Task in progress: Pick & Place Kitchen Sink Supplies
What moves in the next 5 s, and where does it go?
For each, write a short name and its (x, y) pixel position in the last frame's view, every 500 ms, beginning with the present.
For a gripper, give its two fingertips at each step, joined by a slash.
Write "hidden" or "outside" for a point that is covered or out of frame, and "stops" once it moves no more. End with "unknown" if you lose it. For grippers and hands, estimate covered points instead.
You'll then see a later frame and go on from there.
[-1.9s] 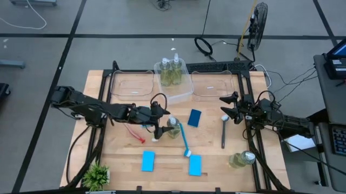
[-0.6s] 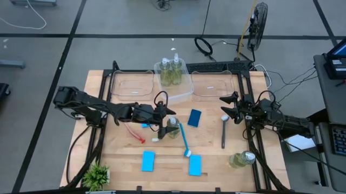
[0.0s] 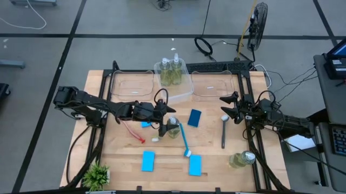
green soap pump bottle: (173, 127) (173, 127) (173, 127) (173, 127) (173, 127) (173, 127) (173, 126) (173, 125) (173, 124) (172, 127) (174, 120)
robot's left gripper: (176, 112)/(179, 126) (176, 111)/(179, 125) (176, 111)/(179, 125) (176, 111)/(179, 125) (176, 111)/(179, 125) (175, 111)/(178, 125) (175, 110)/(178, 124) (175, 109)/(178, 122) (176, 113)/(178, 119) (178, 115)/(179, 119) (178, 105)/(179, 109)

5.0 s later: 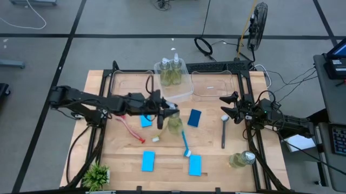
green soap pump bottle: (174, 120) (175, 102) (173, 84) (172, 75) (171, 76) (170, 78) (169, 80) (168, 82) (167, 83) stops
robot's left gripper: (178, 105)/(179, 109) (177, 86)/(178, 91) (173, 65)/(175, 69) (171, 56)/(174, 60) (170, 57)/(174, 60) (171, 62)/(175, 65) (171, 66)/(174, 68) (169, 69)/(172, 71) (169, 71)/(172, 72) (168, 72)/(174, 75) (167, 72)/(174, 77)

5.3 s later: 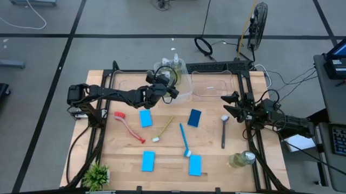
robot's left gripper: (165, 73)/(174, 79) (163, 75)/(172, 82) (160, 81)/(169, 88) (162, 97)/(168, 107) (160, 107)/(165, 116) (166, 113)/(168, 123) (161, 114)/(161, 125) (152, 113)/(152, 122) stops
robot's right gripper: (223, 106)/(221, 98) (223, 106)/(221, 98) (224, 105)/(221, 98) (224, 105)/(221, 98) (228, 106)/(224, 98) (239, 111)/(232, 101) (241, 114)/(234, 104) (245, 114)/(239, 105) (254, 118)/(249, 108) (261, 129)/(257, 121) (255, 123)/(253, 114)

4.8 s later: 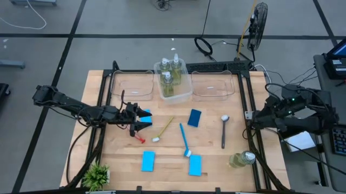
robot's right gripper: (258, 126)/(255, 118) (257, 125)/(251, 115) (259, 125)/(255, 115) (251, 115)/(247, 104) (248, 126)/(238, 117) (261, 130)/(246, 122) (254, 131)/(240, 124) (249, 149)/(236, 141) (254, 155)/(242, 146) (253, 155)/(242, 145) (254, 158)/(243, 148)

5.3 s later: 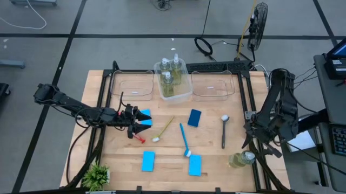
robot's right gripper: (253, 159)/(243, 149) (250, 162)/(240, 151) (249, 162)/(239, 151) (248, 162)/(239, 152) (248, 162)/(239, 151) (248, 162)/(239, 152) (248, 162)/(238, 151) (244, 163)/(236, 151) (242, 161)/(236, 152) (240, 158)/(237, 154) (237, 154)/(235, 151)

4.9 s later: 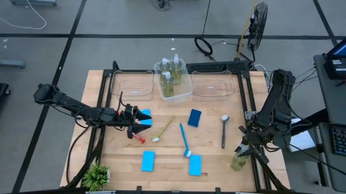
green soap pump bottle: (240, 158) (231, 146) (223, 134) (216, 115) (208, 91) (196, 81) (186, 76) (182, 79) (180, 81) stops
robot's left gripper: (152, 118)/(151, 126) (152, 118)/(151, 127) (152, 118)/(151, 127) (152, 118)/(151, 127) (152, 115)/(152, 125) (153, 112)/(152, 122) (153, 109)/(153, 119) stops
robot's right gripper: (238, 156)/(236, 152) (234, 149)/(232, 145) (228, 134)/(227, 130) (222, 107)/(223, 103) (219, 82)/(221, 78) (199, 66)/(200, 63) (185, 63)/(187, 60) (179, 68)/(180, 66) (176, 72)/(177, 69) stops

